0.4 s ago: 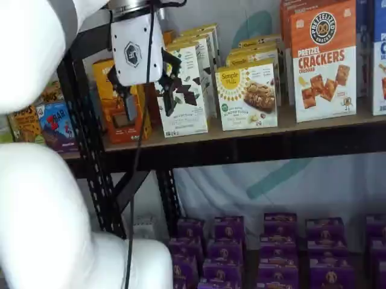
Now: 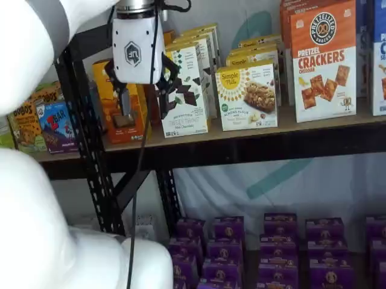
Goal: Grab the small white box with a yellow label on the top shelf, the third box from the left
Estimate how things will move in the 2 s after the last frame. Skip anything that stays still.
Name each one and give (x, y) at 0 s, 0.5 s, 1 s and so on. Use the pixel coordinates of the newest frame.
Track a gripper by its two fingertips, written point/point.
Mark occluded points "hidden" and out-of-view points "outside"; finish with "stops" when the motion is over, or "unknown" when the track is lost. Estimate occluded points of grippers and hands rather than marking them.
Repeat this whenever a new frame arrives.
gripper: (127, 112)/(162, 116) (135, 115)/(170, 114) (140, 117)/(175, 114) (149, 113)/(184, 108) (175, 97)/(209, 90)

